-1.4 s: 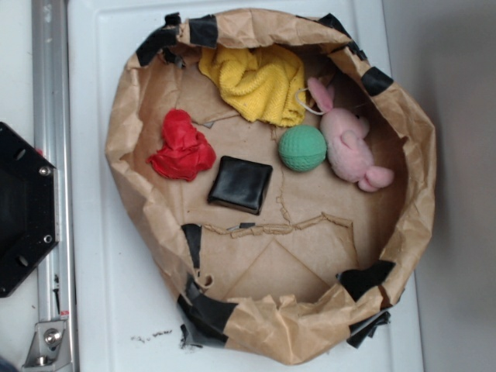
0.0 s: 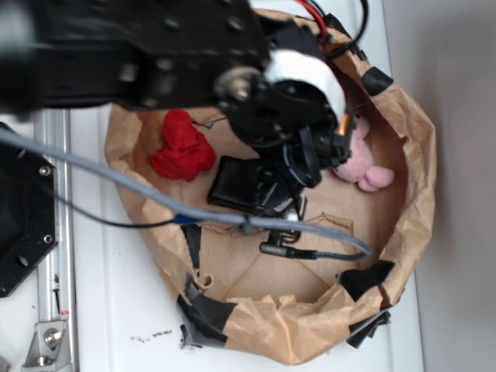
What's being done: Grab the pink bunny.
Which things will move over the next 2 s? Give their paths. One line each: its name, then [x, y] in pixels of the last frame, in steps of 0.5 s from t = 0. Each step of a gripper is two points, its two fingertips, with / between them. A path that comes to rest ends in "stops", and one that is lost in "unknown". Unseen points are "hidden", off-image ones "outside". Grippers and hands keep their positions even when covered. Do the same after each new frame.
pink plush bunny: [347, 141] [352, 140] [358, 136] [318, 147] hidden
robot's right gripper: [305, 128]/[292, 208] [349, 114]/[327, 183] [366, 118]/[344, 177] [320, 130]/[311, 185] [281, 196]/[275, 268]

